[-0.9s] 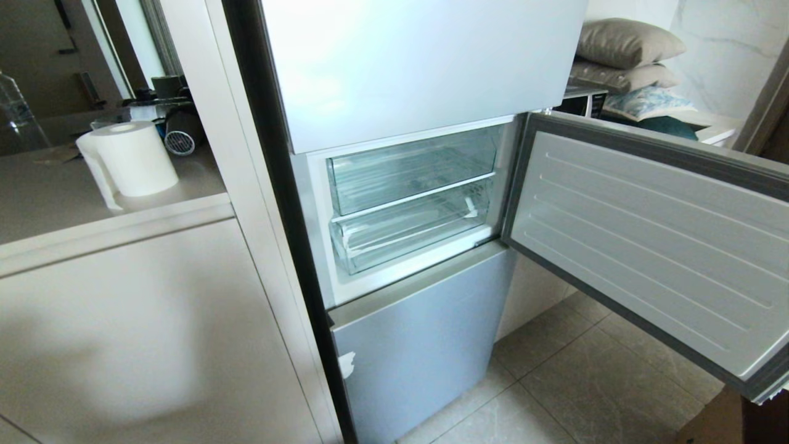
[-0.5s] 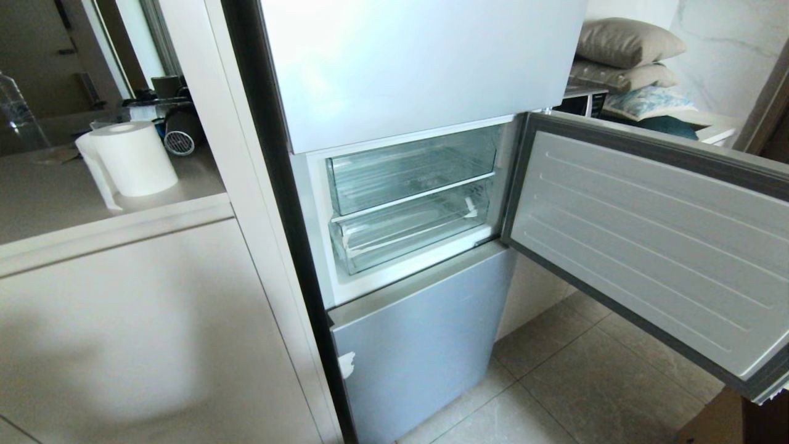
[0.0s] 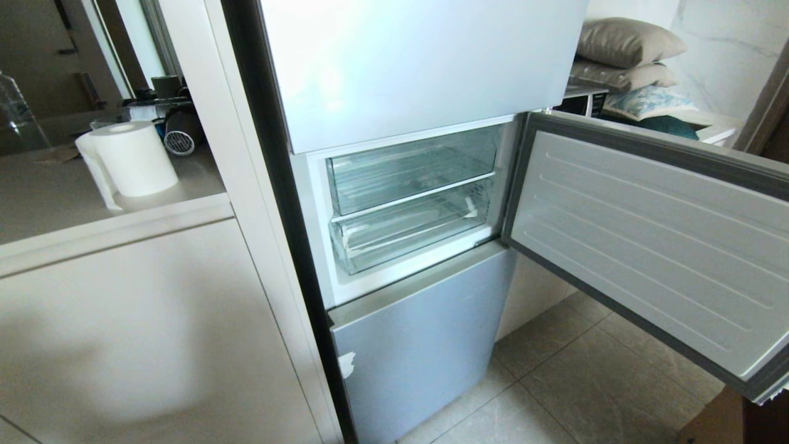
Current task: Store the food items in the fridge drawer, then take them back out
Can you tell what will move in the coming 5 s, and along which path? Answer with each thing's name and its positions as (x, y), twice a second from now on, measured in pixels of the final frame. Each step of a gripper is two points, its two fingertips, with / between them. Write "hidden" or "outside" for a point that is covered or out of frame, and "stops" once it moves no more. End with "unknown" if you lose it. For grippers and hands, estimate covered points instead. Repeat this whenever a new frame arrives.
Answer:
silver fridge compartment door: (661, 236) (660, 238) (659, 241) (657, 245) (654, 252) (645, 261) (619, 271) (561, 269) (477, 244) (439, 230) (431, 222)
robot's right gripper: outside outside outside outside outside outside (764, 242)/(765, 243) (650, 228)/(651, 229) (528, 211)/(529, 212) (440, 213)/(441, 213) (525, 226)/(526, 226)

